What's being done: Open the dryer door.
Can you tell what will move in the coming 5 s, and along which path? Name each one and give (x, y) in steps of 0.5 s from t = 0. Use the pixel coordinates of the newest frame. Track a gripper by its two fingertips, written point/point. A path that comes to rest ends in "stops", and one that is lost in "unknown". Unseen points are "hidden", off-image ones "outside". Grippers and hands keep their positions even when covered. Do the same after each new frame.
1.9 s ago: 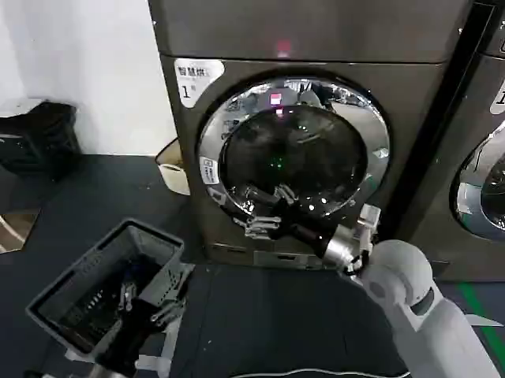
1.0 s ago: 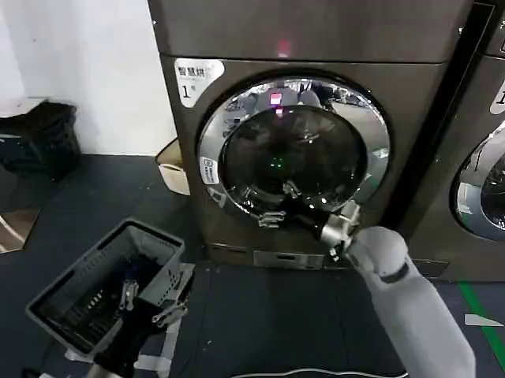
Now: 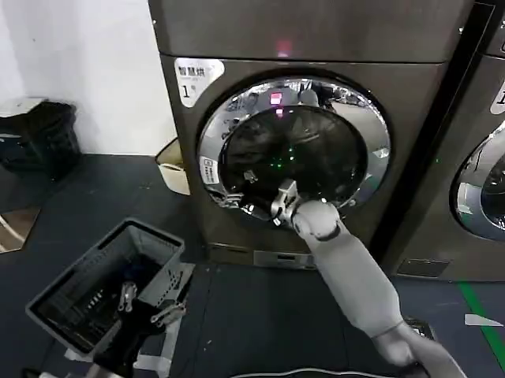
round chrome and glass dryer door: (294, 150) (294, 153) (295, 161) (296, 174) (298, 187) (306, 198) (311, 205) (330, 215) (390, 239) (446, 238) (469, 224)
left gripper: (134, 265)/(192, 277) (131, 262)/(187, 272) (124, 248)/(172, 256) (113, 227)/(150, 234) (102, 206)/(129, 212) (164, 201)/(188, 213) (227, 201)/(247, 221) (283, 214)/(300, 242) (335, 228)/(352, 261) (394, 232)/(412, 269) (432, 224)/(458, 258)
right gripper: (207, 189)/(230, 169) (201, 197)/(223, 174) (210, 222)/(226, 193) (229, 259)/(235, 223) (248, 295)/(244, 252) (286, 300)/(281, 256) (346, 281)/(350, 244) (440, 232)/(465, 211) outside outside outside

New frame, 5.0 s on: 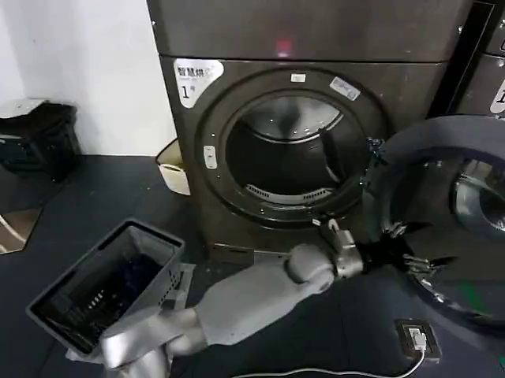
round chrome and glass dryer door: (469, 224) (476, 214) (477, 209) (478, 205) stops
left gripper: (432, 224)/(458, 258) (402, 207)/(421, 240) (393, 202)/(411, 234) (411, 201)/(436, 232) (340, 208)/(362, 243) (268, 216)/(287, 253) (174, 243)/(186, 279) (96, 258)/(102, 298) (86, 261)/(88, 301) (78, 265)/(80, 304) (77, 270)/(76, 308)

